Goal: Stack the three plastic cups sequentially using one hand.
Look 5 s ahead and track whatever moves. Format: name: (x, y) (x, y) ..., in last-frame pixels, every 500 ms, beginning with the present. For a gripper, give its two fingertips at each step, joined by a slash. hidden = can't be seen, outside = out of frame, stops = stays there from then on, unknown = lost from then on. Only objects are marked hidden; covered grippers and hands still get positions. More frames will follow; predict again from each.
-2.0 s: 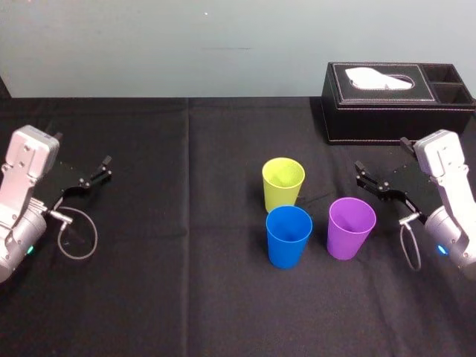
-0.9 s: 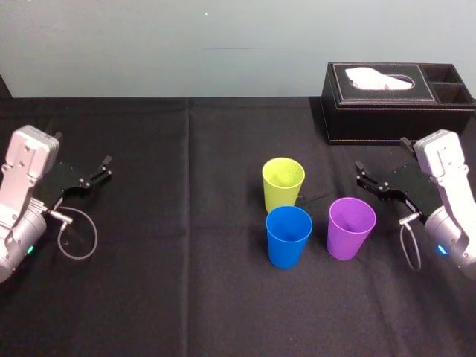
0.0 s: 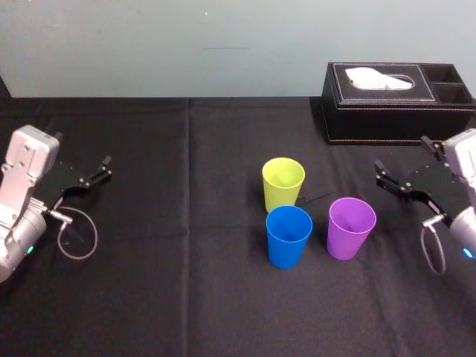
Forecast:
purple plastic cup: (350, 228) (350, 228) (350, 228) (350, 228) (350, 228) (350, 228) (349, 227) (346, 227) (346, 227) (348, 224) (351, 206)
robot's right gripper: (377, 162)/(420, 141) (393, 212)/(435, 190) (388, 254)/(428, 231) (354, 253)/(393, 228) (334, 238)/(373, 215) (327, 226)/(367, 206) (321, 219)/(360, 199) (322, 221)/(361, 203) (322, 221)/(361, 203) (326, 218)/(355, 204) (335, 199)/(365, 186)

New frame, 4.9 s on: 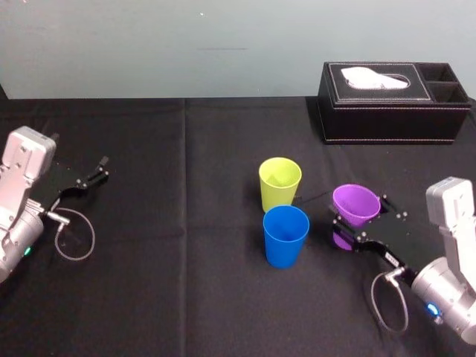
purple plastic cup: (354, 216) (341, 165) (315, 140) (300, 143) (289, 148) (284, 154) (283, 161) (283, 166) (283, 168) (283, 169) (283, 176)
robot's right gripper: (332, 207)/(362, 194) (325, 152)/(355, 138) (290, 131)/(318, 116) (275, 134)/(302, 116) (264, 142)/(290, 124) (260, 148)/(286, 131) (260, 156)/(285, 139) (260, 161)/(285, 143) (259, 163)/(284, 145) (260, 164)/(286, 147) (257, 166)/(290, 144)

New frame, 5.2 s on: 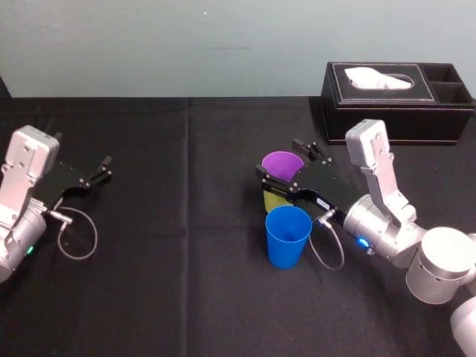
robot's right gripper: (256, 167)/(291, 144) (260, 163)/(296, 138) (290, 168)/(327, 141) (342, 204)/(379, 176) (343, 259)/(377, 228) (316, 283)/(348, 248) (295, 273)/(327, 239) (278, 256)/(310, 224) (267, 244)/(301, 215) (261, 236)/(295, 208) (259, 233)/(293, 204)

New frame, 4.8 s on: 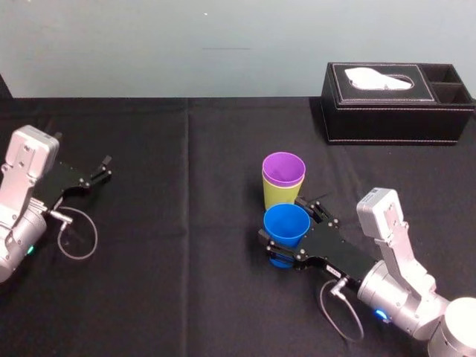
blue plastic cup: (286, 234) (287, 223) (288, 211) (289, 200) (289, 150) (285, 137) (285, 144) (286, 154) (284, 162) (283, 166) (283, 174)
robot's right gripper: (259, 232)/(293, 204) (260, 232)/(293, 205) (264, 228)/(290, 206) (266, 198)/(293, 175) (266, 144)/(294, 123) (263, 130)/(290, 110) (263, 137)/(289, 117) (263, 148)/(289, 129) (261, 156)/(286, 137) (260, 160)/(285, 141) (257, 163)/(290, 138)

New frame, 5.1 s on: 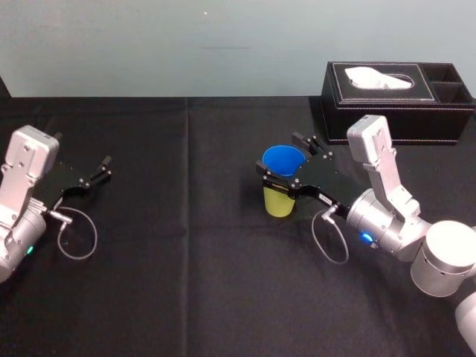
robot's right gripper: (257, 163)/(291, 138) (266, 157)/(302, 131) (326, 147)/(371, 130) (351, 172)/(396, 161) stops

